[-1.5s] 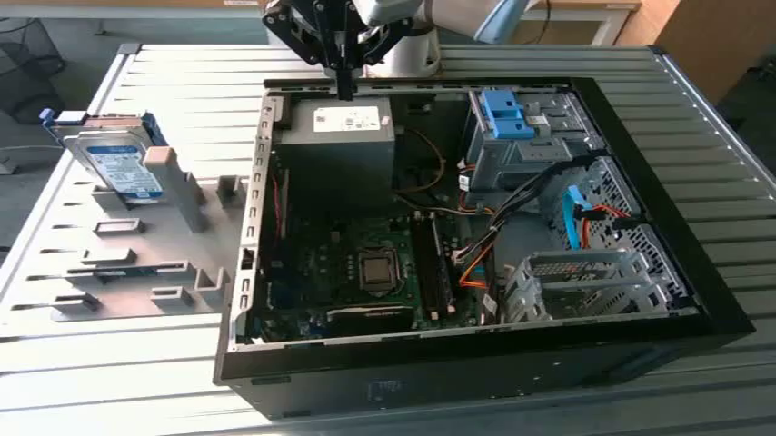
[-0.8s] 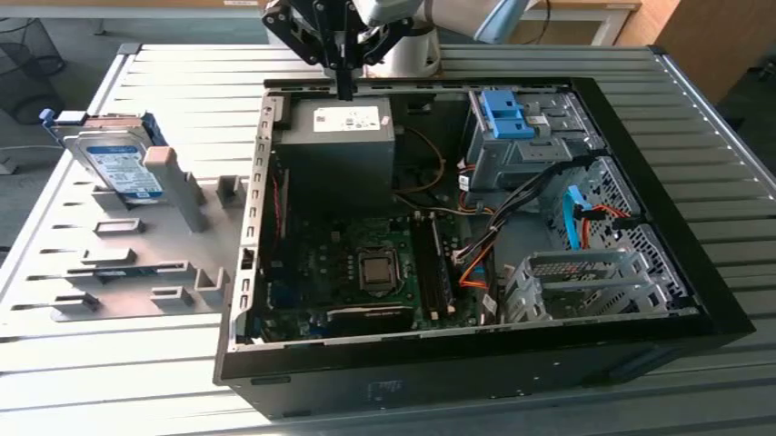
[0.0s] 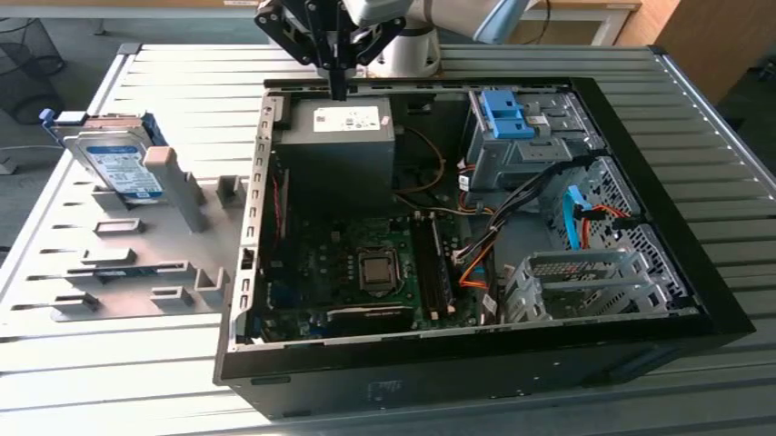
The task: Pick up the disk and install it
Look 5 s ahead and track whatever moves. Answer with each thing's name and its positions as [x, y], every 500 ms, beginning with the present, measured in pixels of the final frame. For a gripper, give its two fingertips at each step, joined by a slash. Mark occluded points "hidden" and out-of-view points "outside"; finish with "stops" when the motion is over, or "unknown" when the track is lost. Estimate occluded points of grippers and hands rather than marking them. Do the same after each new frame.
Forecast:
gripper: [347, 97]/[346, 97] [342, 97]/[342, 97] [341, 97]/[341, 97] [340, 97]/[340, 97] [339, 97]/[338, 97] [337, 97]/[337, 97] [336, 97]/[336, 97] [335, 97]/[335, 97] [330, 98]/[330, 98] stops

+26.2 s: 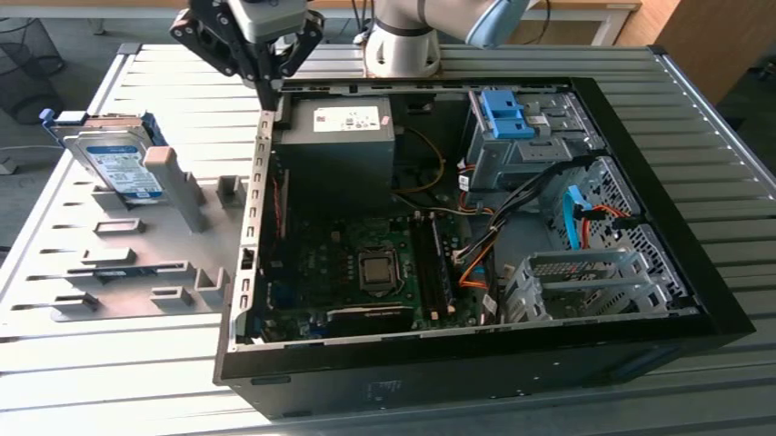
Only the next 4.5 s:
gripper: [280, 107]/[279, 107] [279, 107]/[278, 107] [277, 107]/[276, 107] [275, 108]/[275, 108] [273, 108]/[273, 108] [271, 108]/[271, 108] [269, 109]/[268, 109] [266, 109]/[265, 109] [262, 110]/[261, 110] [253, 110]/[252, 110]

